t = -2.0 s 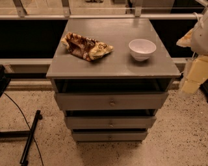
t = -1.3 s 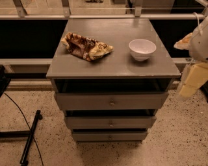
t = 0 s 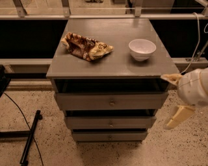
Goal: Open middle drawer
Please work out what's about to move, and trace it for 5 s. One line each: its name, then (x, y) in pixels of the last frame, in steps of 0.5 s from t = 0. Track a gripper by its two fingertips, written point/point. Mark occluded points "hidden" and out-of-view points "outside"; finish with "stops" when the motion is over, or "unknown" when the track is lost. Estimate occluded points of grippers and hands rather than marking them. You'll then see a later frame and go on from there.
robot gripper: (161, 77)/(166, 128) (155, 95)/(155, 141) (150, 104)/(151, 148) (146, 107)/(149, 150) (141, 111)/(149, 151) (138, 116)/(148, 154) (137, 118)/(147, 156) (137, 121)/(146, 158) (138, 126)/(148, 165) (137, 133)/(148, 165) (136, 131)/(146, 165)

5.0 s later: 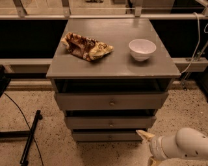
robot gripper: (136, 131)/(146, 165) (135, 123)/(144, 159) (134, 119)/(143, 155) (132, 118)/(142, 152) (131, 119)/(141, 152) (131, 117)/(140, 151) (132, 115)/(138, 148) (131, 114)/(137, 146) (131, 113)/(136, 144) (132, 114)/(135, 142) (131, 115)/(132, 135)

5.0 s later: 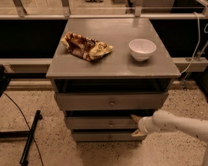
gray drawer with knob: (110, 120) (110, 122) (110, 124) (110, 124) (110, 124) (110, 124) (110, 124) (111, 127) (111, 132) (111, 136) (111, 136)
robot gripper: (131, 115)/(132, 135) (131, 118)/(132, 136) (130, 120)/(132, 137) (130, 121)/(134, 143) (130, 119)/(135, 147) (130, 117)/(135, 148) (129, 120)/(134, 147) (130, 125)/(132, 147) (131, 135)/(134, 153) (132, 139)/(137, 158) (135, 134)/(143, 161)

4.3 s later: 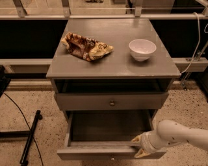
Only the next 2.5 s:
robot gripper: (132, 141)/(135, 157) (134, 136)/(141, 160) (136, 130)/(147, 163) (139, 126)/(153, 165) (147, 124)/(165, 164) (160, 123)/(179, 165)

